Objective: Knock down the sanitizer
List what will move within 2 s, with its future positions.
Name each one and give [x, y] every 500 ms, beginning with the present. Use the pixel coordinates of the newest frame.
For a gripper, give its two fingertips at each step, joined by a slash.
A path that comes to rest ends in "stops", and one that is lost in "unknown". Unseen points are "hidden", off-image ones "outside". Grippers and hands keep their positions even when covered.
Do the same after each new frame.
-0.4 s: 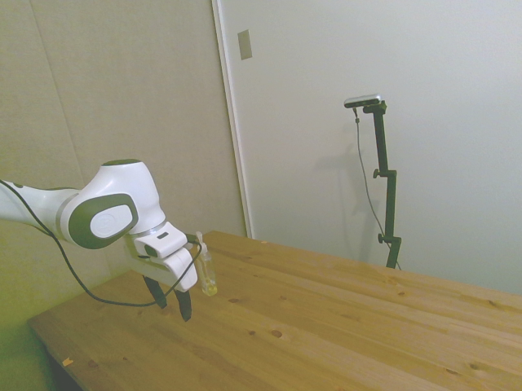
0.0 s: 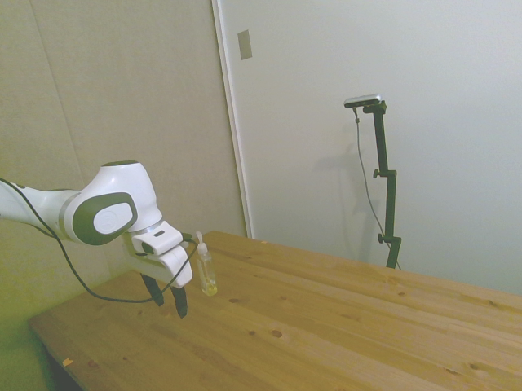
robot gripper: [161, 305]/[182, 317] [169, 286]/[187, 295] [182, 279]/[197, 287] [193, 276]/[203, 282] [204, 273]/[209, 277]

